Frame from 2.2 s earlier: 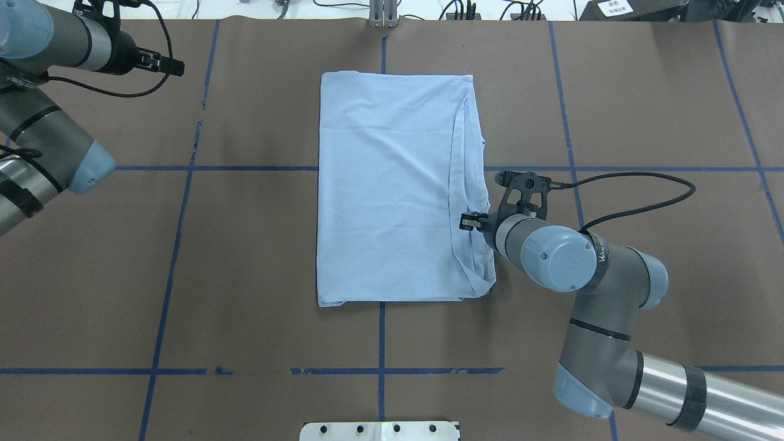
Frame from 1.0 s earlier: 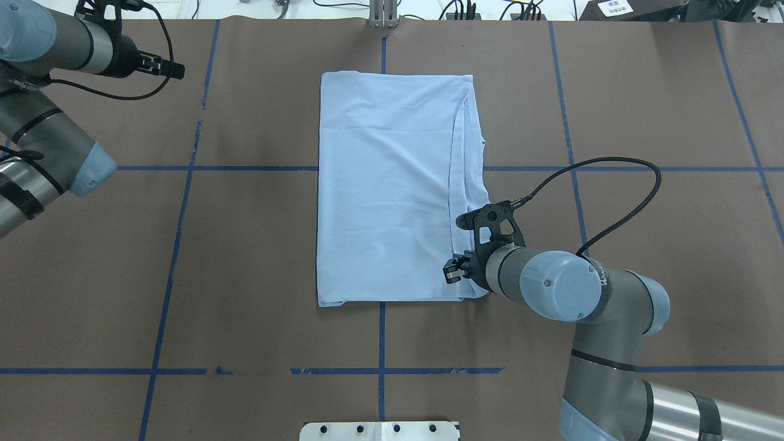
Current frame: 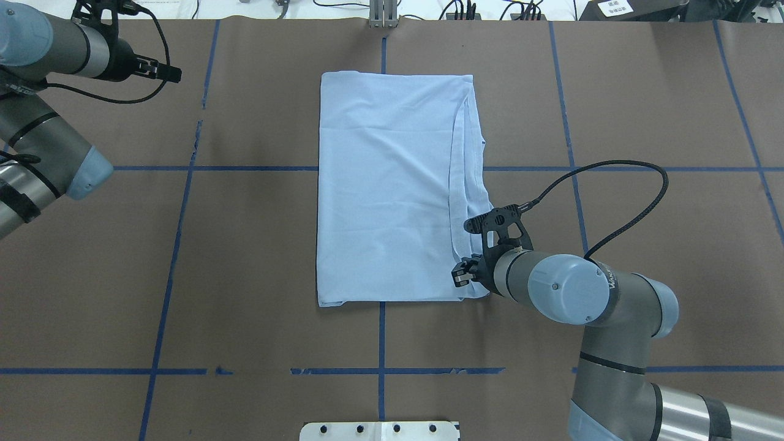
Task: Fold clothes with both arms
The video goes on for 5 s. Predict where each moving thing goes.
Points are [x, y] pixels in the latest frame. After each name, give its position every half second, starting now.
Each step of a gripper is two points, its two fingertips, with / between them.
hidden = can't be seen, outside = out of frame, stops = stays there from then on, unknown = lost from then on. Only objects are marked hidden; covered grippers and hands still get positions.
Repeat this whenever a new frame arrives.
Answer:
robot's left gripper: [139, 65]/[180, 77] [140, 65]/[180, 77] [140, 64]/[181, 76] [140, 64]/[181, 75] [152, 77]/[191, 85] [188, 166]/[227, 165] [239, 256]/[282, 248] [302, 296]/[335, 287] [317, 297]/[349, 288] [321, 296]/[353, 287] [325, 296]/[356, 287]
robot's right gripper: [464, 262]/[473, 259] [464, 264]/[468, 263] [487, 266]/[487, 266] [508, 278]/[510, 278] [473, 268]/[503, 266] [480, 242]/[521, 250] [487, 220]/[529, 234] stops

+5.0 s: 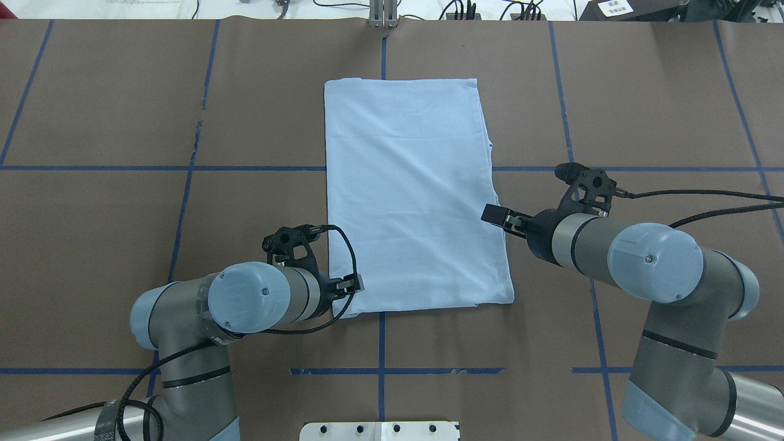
robot's left gripper: [324, 296]/[356, 287] [328, 301]/[359, 293] [331, 303]/[359, 295] [333, 303]/[358, 296] [335, 308]/[358, 302] [351, 305]/[351, 305] [352, 303]/[353, 302] [347, 291]/[348, 291] stops
robot's right gripper: [486, 215]/[528, 231] [487, 215]/[528, 231] [487, 215]/[528, 231] [487, 215]/[528, 231] [487, 215]/[529, 232] [488, 215]/[529, 233] [496, 221]/[536, 243] [484, 239]/[524, 261] [475, 259]/[513, 279] [469, 267]/[504, 290] [463, 268]/[496, 291]

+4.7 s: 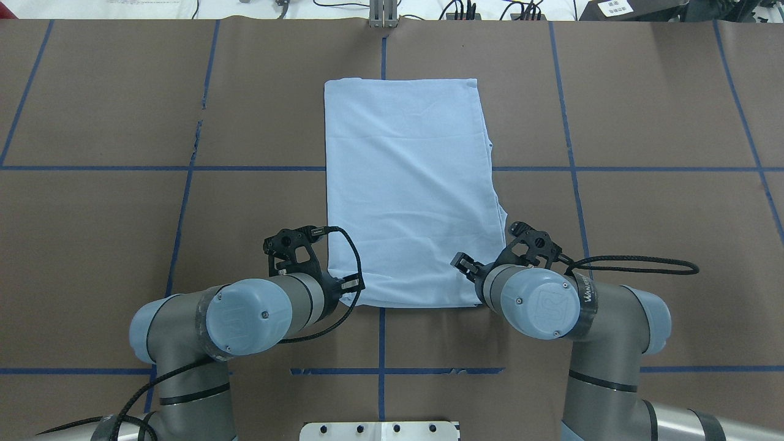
light blue shirt: [414, 196] [414, 196] [414, 196] [414, 196] [414, 196] [414, 196] [414, 206] [415, 228] [416, 252] [420, 240] [419, 230]
robot's left gripper: [347, 284]/[347, 284] [347, 285]/[347, 285] [347, 284]/[348, 284] [347, 284]/[348, 284] [347, 284]/[348, 284] [347, 285]/[348, 285] [344, 284]/[345, 284] [336, 298]/[336, 298] [314, 318]/[315, 318] [330, 258]/[331, 258] [349, 194]/[349, 193]
robot's right gripper: [464, 267]/[498, 290] [465, 270]/[496, 291] [466, 271]/[495, 292] [464, 270]/[493, 292] [463, 271]/[487, 289] [473, 276]/[475, 278] [466, 270]/[468, 271] [470, 276]/[471, 277] [486, 298]/[488, 300] [480, 268]/[482, 269] [472, 225]/[473, 227]

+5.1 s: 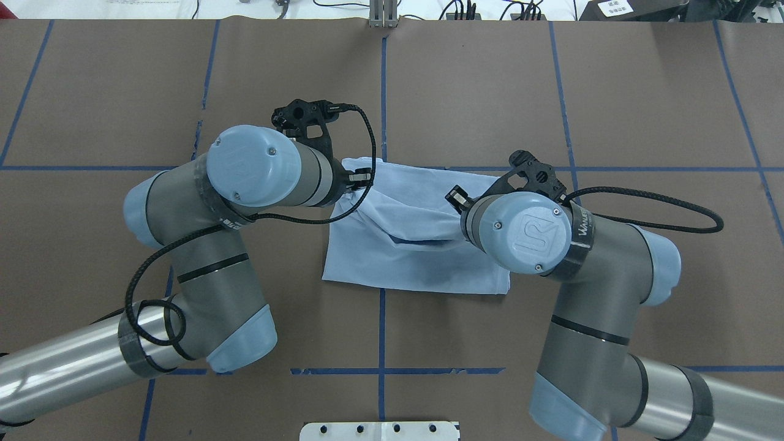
robot's left gripper: [350, 186]/[350, 186] [349, 180]/[349, 180] [350, 181]/[351, 180] [343, 182]/[352, 181] [312, 178]/[356, 179] [308, 180]/[352, 180] [305, 181]/[349, 181] [305, 181]/[349, 181] [305, 182]/[350, 182] [319, 193]/[362, 190] [344, 189]/[386, 184]
robot's right gripper: [471, 217]/[472, 219] [472, 190]/[474, 191] [473, 184]/[475, 185] [464, 170]/[488, 185] [428, 195]/[471, 211] [414, 237]/[459, 238] [417, 232]/[462, 230] [436, 194]/[479, 192] [452, 122]/[493, 124] [469, 83]/[511, 89] [471, 84]/[513, 90]

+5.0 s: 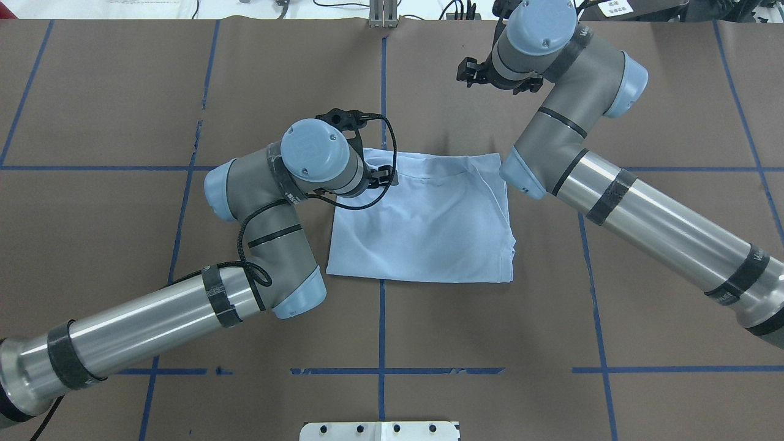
robot's left gripper: [343, 189]/[385, 185] [343, 188]/[384, 183] [320, 151]/[361, 149] [304, 137]/[344, 136] [299, 122]/[341, 122] [231, 125]/[285, 133] [116, 114]/[174, 135] outside/[3, 123] outside outside outside
robot's right gripper: [470, 84]/[513, 90] [472, 86]/[515, 92] [474, 87]/[516, 93] [473, 90]/[515, 96] [481, 101]/[523, 107] [578, 106]/[624, 106] [741, 122]/outside outside outside outside outside

